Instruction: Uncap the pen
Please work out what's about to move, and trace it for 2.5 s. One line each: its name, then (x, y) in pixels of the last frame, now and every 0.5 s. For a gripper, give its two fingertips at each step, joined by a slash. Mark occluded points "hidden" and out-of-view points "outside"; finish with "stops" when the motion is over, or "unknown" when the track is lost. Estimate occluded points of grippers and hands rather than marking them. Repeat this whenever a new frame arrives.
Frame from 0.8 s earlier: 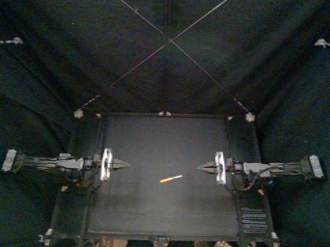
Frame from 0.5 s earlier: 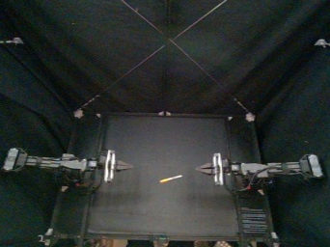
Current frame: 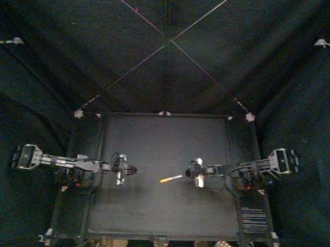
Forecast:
white pen with yellow cap: (171, 179) (171, 179) (169, 176) (168, 173) (167, 170) (167, 169)
robot's left gripper: (141, 171)/(140, 174) (145, 166)/(143, 178) (148, 165)/(147, 178) (157, 166)/(156, 178) (160, 164)/(160, 175) (160, 166)/(160, 172)
robot's right gripper: (186, 180)/(186, 177) (182, 184)/(182, 175) (182, 181)/(182, 178) (179, 175)/(179, 172) stops

